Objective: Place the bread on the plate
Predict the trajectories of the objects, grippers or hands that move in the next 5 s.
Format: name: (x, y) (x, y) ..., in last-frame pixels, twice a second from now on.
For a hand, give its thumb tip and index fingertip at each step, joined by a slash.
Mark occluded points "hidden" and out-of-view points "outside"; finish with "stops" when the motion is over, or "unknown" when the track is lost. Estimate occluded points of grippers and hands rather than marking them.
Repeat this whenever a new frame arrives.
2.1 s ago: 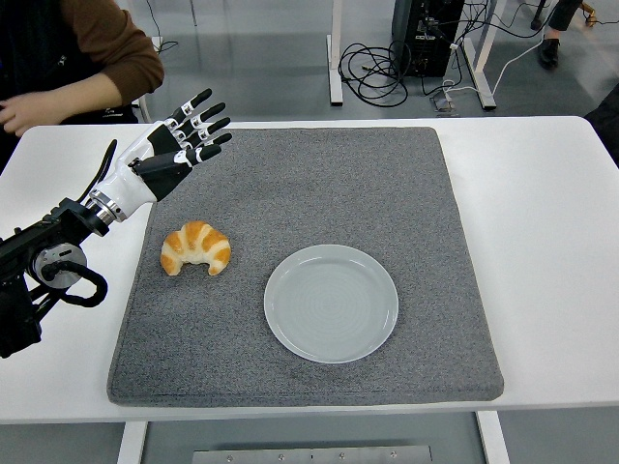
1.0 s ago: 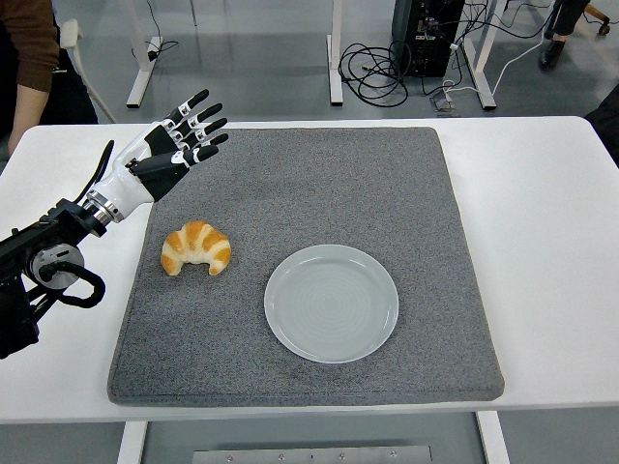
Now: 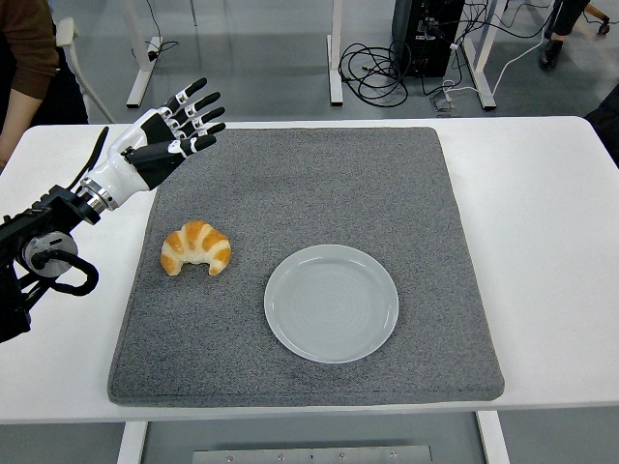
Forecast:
croissant: (195, 246) (195, 246) (195, 246) (195, 246) (195, 246) (195, 246) (195, 246) (196, 246) (197, 242) (197, 235) (195, 232)
black and white robot hand: (216, 139)/(206, 80) (223, 177)/(238, 98) (218, 209)/(266, 120) (190, 250)/(248, 172) (176, 259)/(227, 183) (188, 262)/(230, 184) (201, 270)/(238, 193) (209, 267)/(241, 192) (211, 262)/(241, 201) (211, 253)/(237, 218) (208, 248)/(231, 225)

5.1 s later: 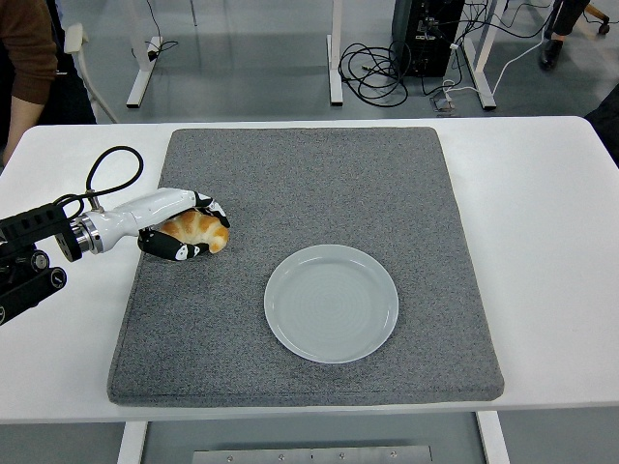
croissant: (194, 231) (187, 213) (187, 156) (265, 141) (348, 185) (333, 254) (328, 284) (329, 296) (327, 299) (325, 295) (323, 290)
black and white robot hand: (208, 247)/(229, 226) (201, 229)/(222, 209) (202, 174)/(226, 155) (278, 160)/(303, 142) (358, 205)/(389, 190) (341, 270)/(373, 261) (337, 298)/(366, 289) (337, 310)/(366, 300) (336, 314)/(363, 302) (334, 311)/(360, 297) (333, 307)/(361, 290)

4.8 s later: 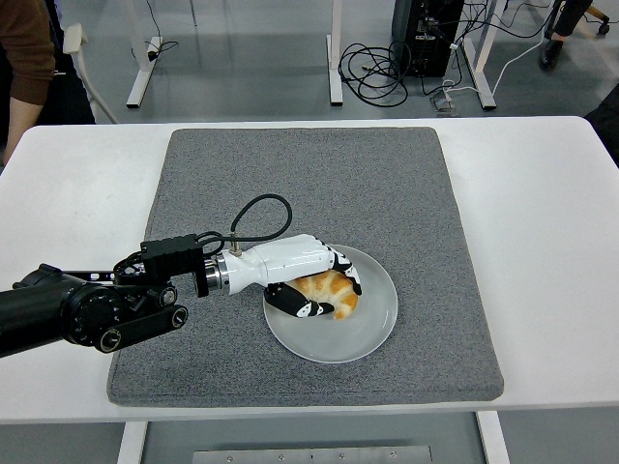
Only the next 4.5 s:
black and white robot hand: (334, 308)/(360, 294) (332, 305)/(361, 287) (331, 301)/(372, 253) (328, 291)/(371, 222) (329, 272)/(360, 186) (323, 211)/(333, 117) (290, 149)/(279, 63) (253, 113)/(232, 48) (237, 122)/(220, 77) (225, 139)/(203, 94)

